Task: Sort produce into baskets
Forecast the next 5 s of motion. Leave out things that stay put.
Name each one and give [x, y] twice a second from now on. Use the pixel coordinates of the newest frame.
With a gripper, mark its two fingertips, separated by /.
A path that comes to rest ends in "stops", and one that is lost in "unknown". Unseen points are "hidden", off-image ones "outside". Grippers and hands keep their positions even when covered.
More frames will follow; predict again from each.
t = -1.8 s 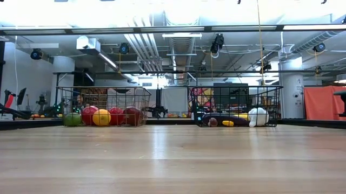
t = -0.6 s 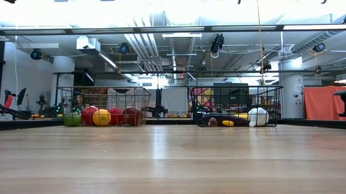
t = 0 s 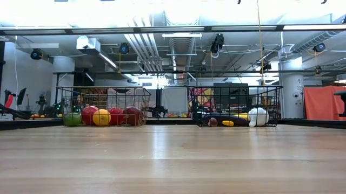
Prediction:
red apple: hidden [143, 8] [136, 70] [135, 88] [129, 100] [124, 109] [119, 116] stops
robot's left gripper: outside outside outside outside outside outside outside [113, 16]/outside outside outside outside
robot's right gripper: outside [140, 2]/[148, 6] [133, 63]/[140, 68] [135, 77]/[142, 80] [136, 76]/[144, 81] [143, 36]/[149, 42] outside/[181, 12] outside/[194, 8] outside/[193, 12] outside/[193, 13] [189, 5]/[189, 19]

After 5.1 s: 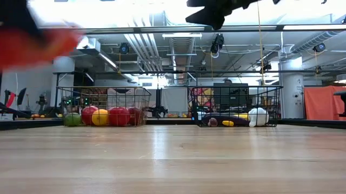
red chili pepper: [28, 47] [93, 24] [143, 6] [144, 6] [147, 8] [166, 26] [198, 43] [220, 64] [222, 102] [220, 113] [218, 114]
robot's left gripper: [35, 59]/[36, 56] outside outside outside outside [142, 21]/[151, 13] [133, 33]/[143, 26] [133, 34]/[143, 27] [134, 34]/[144, 28] [139, 22]/[151, 20] [158, 43]/[173, 47]
robot's right gripper: [187, 6]/[186, 20] outside/[183, 14] outside outside outside outside [187, 24]/[188, 26] [207, 56]/[208, 55] [218, 88]/[221, 86] [204, 67]/[209, 70] [203, 16]/[203, 24]

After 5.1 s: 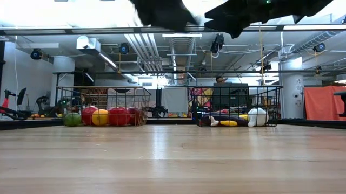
robot's left gripper: [183, 36]/[194, 32] outside outside [92, 6]/outside [89, 20]/[71, 5] [90, 25]/[73, 10] [91, 30]/[74, 15] [93, 31]/[76, 15] [94, 33]/[77, 17] stops
robot's right gripper: [205, 17]/[204, 25] [207, 27]/[206, 35] [211, 30]/[209, 38] [215, 39]/[213, 47] [239, 34]/[234, 44] [273, 21]/[263, 32] [282, 18]/[270, 26] [279, 27]/[267, 38] stops

